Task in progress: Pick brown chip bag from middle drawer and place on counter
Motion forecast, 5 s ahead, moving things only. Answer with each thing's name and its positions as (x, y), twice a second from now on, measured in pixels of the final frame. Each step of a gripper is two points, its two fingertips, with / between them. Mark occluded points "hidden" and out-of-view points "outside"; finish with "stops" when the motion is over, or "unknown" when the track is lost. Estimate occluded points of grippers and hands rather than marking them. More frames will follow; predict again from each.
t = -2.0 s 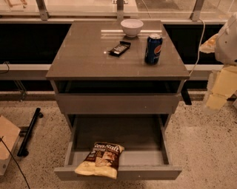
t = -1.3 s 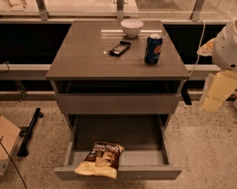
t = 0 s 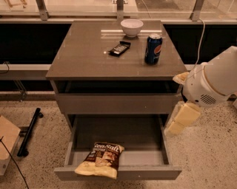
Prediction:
robot gripper: (173, 79)/(167, 134) (161, 87)/(154, 140) (150, 94)/(143, 145) (142, 102)/(133, 149) (139, 104)/(131, 151) (135, 109)/(128, 155) (131, 117)/(123, 162) (129, 118)/(122, 163) (124, 121)/(119, 166) (121, 126)/(115, 170) (118, 130)/(112, 173)

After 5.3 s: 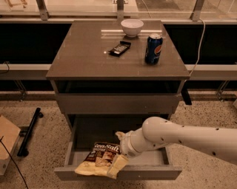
brown chip bag: (101, 161) (101, 161) (101, 161) (101, 160) (100, 160) (100, 156) (100, 154) (100, 155) (101, 148) (104, 139) (108, 129)
robot gripper: (116, 133)/(109, 175) (114, 138)/(106, 178) (113, 142)/(104, 182) (111, 146)/(102, 183) (108, 152)/(100, 180) (105, 158)/(101, 171) (101, 159)/(98, 164) (105, 151)/(103, 155) (109, 142)/(108, 144) (113, 131)/(112, 134) (117, 119)/(116, 122)

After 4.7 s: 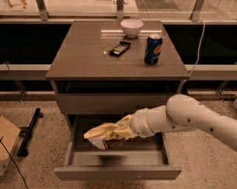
brown chip bag: (105, 136) (109, 126) (112, 116) (115, 102) (115, 87) (115, 70) (112, 68) (105, 61) (99, 57) (94, 53) (90, 51)
robot gripper: (114, 128)/(113, 131) (119, 115)/(118, 118) (121, 101)/(120, 105) (123, 83)/(123, 87) (123, 62)/(124, 66) (121, 39)/(122, 45) (117, 38)/(118, 44) (107, 31)/(108, 37) (101, 27)/(102, 32) (94, 23)/(96, 28) (91, 21)/(92, 25)

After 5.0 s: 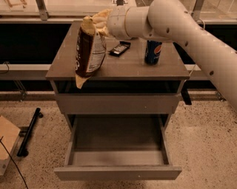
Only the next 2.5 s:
brown chip bag: (90, 51) (87, 47) (86, 42) (85, 40) (84, 41) (73, 48)
robot gripper: (91, 21)/(92, 25) (89, 17)/(91, 22) (88, 14)/(90, 19) (87, 12)/(89, 17) (86, 12)/(87, 17) (91, 3)/(85, 28)

